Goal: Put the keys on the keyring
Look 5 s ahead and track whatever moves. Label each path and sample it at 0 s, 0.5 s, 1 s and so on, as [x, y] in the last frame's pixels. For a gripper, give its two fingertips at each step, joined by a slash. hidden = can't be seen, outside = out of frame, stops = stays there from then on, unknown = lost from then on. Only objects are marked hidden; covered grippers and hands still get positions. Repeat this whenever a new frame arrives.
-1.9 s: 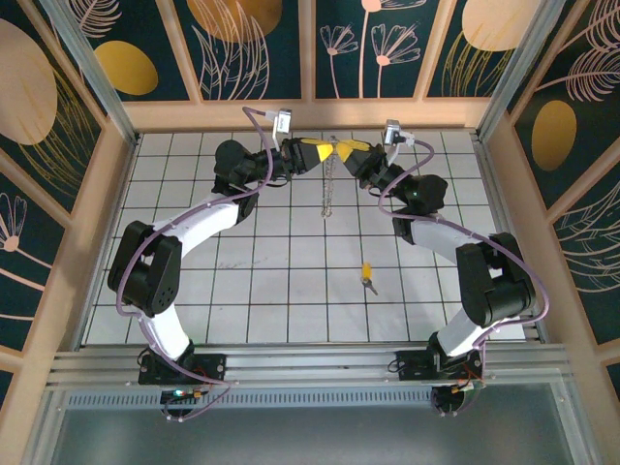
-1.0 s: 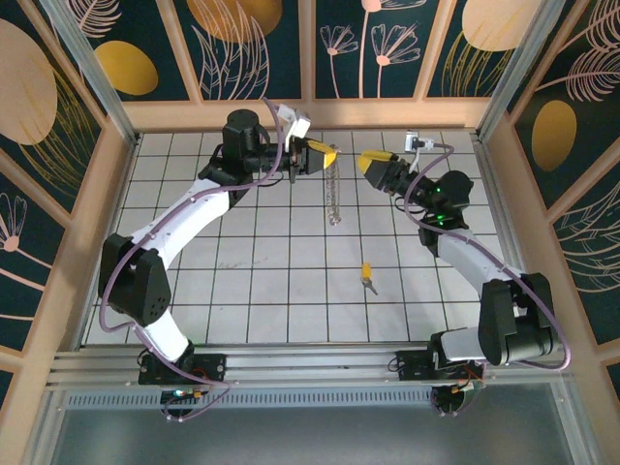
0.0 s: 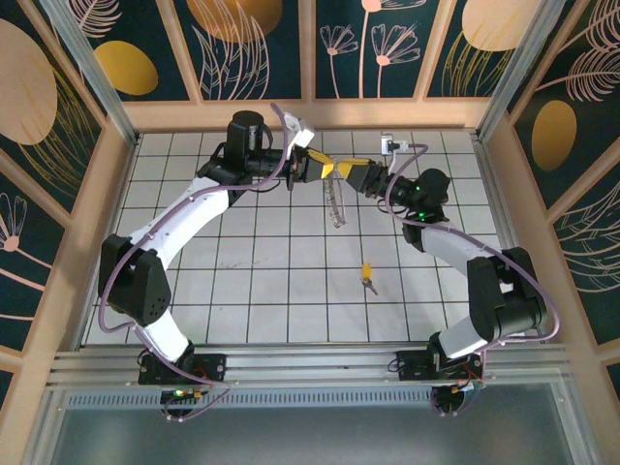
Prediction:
large metal keyring with small rings: [334, 193] [334, 195] [331, 196] [334, 184] [336, 172] stops
robot's left gripper: [333, 166]/[333, 166] [333, 166]/[333, 166] [332, 165]/[332, 166] [318, 149]/[321, 154] [324, 143]/[326, 147] [329, 141]/[331, 144] stops
robot's right gripper: [339, 165]/[341, 161] [337, 163]/[338, 161] [337, 163]/[337, 163] [342, 158]/[342, 158] [349, 140]/[349, 140] [341, 136]/[341, 136] stops

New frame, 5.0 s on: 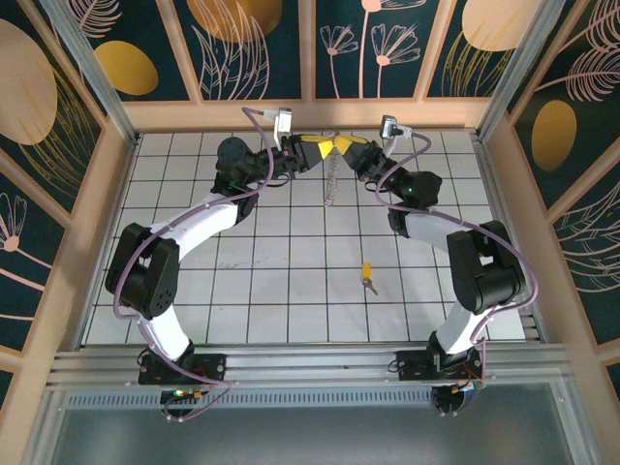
large metal keyring with small rings: [332, 170] [331, 170] [328, 171] [325, 174] [321, 178] [319, 182] [318, 186] [317, 189] stops
robot's left gripper: [332, 142]/[333, 143] [332, 142]/[332, 142] [334, 148]/[334, 148] [327, 147]/[327, 147] [323, 151]/[323, 151] [319, 155]/[319, 156] [313, 160]/[313, 160] stops
robot's right gripper: [338, 138]/[338, 138] [338, 138]/[338, 138] [348, 140]/[349, 135] [359, 155]/[363, 151] [359, 171]/[364, 169] [363, 184]/[371, 186] [364, 237]/[375, 241] [355, 266]/[366, 267] [353, 272]/[363, 271] [354, 274]/[363, 274] [356, 277]/[365, 276]

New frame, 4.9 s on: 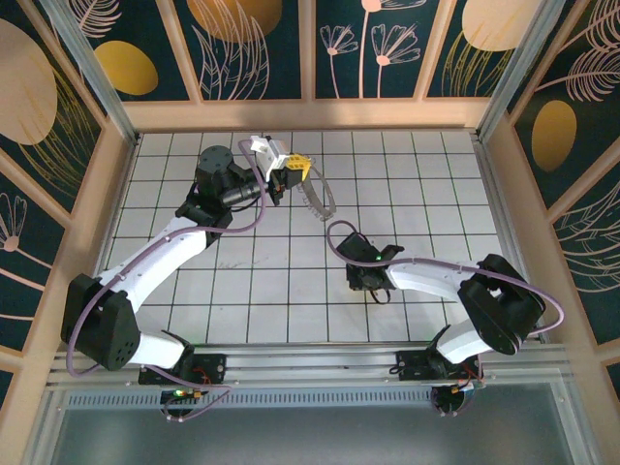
robot's right gripper: [355, 277]/[364, 276] [359, 276]/[362, 276] [357, 268]/[358, 268] [353, 260]/[353, 260] [353, 260]/[353, 260] [351, 261]/[352, 261] [351, 258]/[362, 259] [348, 261]/[359, 260] stops

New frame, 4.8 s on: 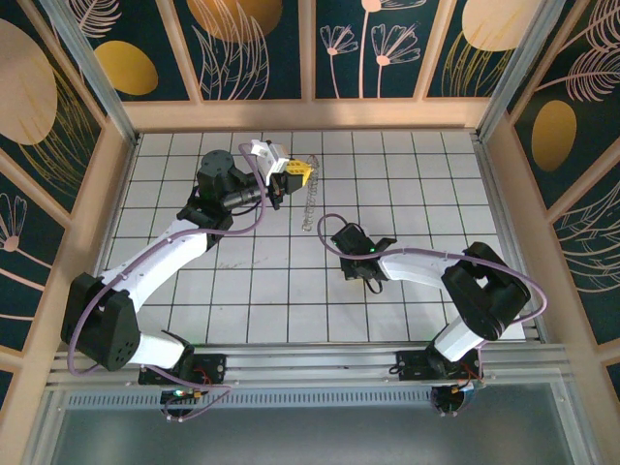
key with yellow tag: hidden hidden hidden [361, 277] [360, 274] [362, 267] [365, 254] [367, 244] [368, 235] [368, 230] hidden
robot's right gripper: [353, 264]/[356, 263] [352, 264]/[357, 263] [352, 264]/[358, 263] [356, 265]/[356, 265] [356, 260]/[356, 260] [358, 252]/[358, 252] [360, 240]/[360, 240] [369, 222]/[369, 223] [368, 215]/[368, 215] [368, 215]/[368, 215] [363, 198]/[363, 199]

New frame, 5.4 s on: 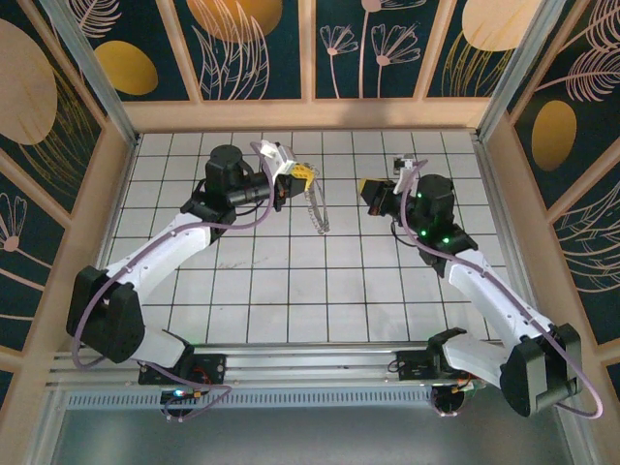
key with yellow tag: hidden hidden hidden hidden hidden hidden [364, 251] [357, 259] [352, 259] stops
robot's right gripper: [361, 180]/[361, 180] [351, 178]/[351, 178] [346, 181]/[346, 181] [349, 181]/[349, 181] [363, 207]/[363, 207] [367, 227]/[367, 227] [366, 240]/[366, 240] [354, 247]/[354, 247] [349, 247]/[349, 247] [346, 246]/[353, 246] [347, 247]/[356, 247]

